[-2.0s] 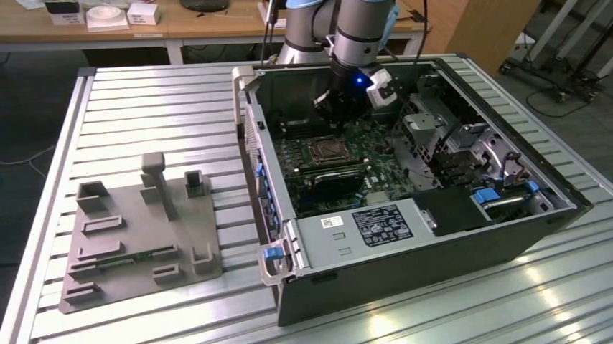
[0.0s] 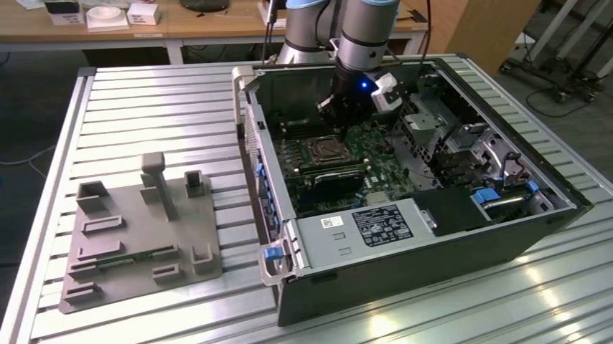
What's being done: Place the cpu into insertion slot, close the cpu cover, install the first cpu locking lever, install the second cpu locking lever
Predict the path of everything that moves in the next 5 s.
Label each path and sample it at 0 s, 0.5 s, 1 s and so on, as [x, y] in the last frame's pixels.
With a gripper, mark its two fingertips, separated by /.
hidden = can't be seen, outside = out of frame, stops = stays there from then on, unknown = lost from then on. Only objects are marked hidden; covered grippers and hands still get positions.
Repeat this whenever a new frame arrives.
gripper: [339, 139]/[339, 139] [340, 139]/[339, 139] [340, 139]/[340, 139] [341, 138]/[341, 138] [343, 139]/[343, 139] [343, 141]/[343, 141] [344, 141]/[344, 141] [344, 140]/[344, 140] [345, 142]/[345, 142] [347, 145]/[347, 145] [348, 148]/[348, 148]

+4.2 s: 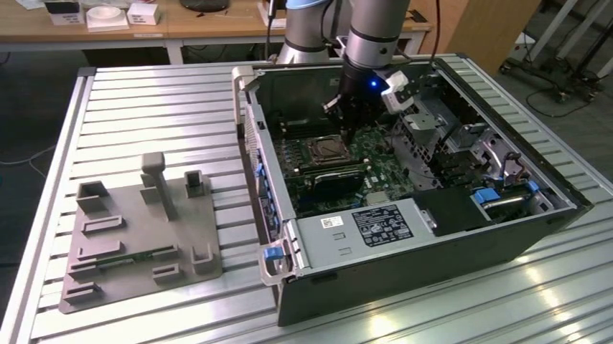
gripper: [346, 143]/[346, 143] [348, 146]/[348, 146] [349, 149]/[349, 149] [348, 150]/[348, 150] [345, 152]/[345, 152] [340, 152]/[340, 152] [335, 154]/[335, 154] stops

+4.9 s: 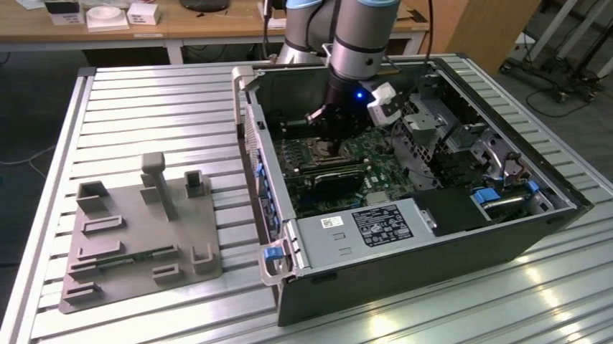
gripper: [332, 154]/[332, 154] [331, 155]/[331, 155] [328, 156]/[328, 156] [326, 158]/[325, 158] [323, 160]/[323, 160] [321, 162]/[321, 162] stops

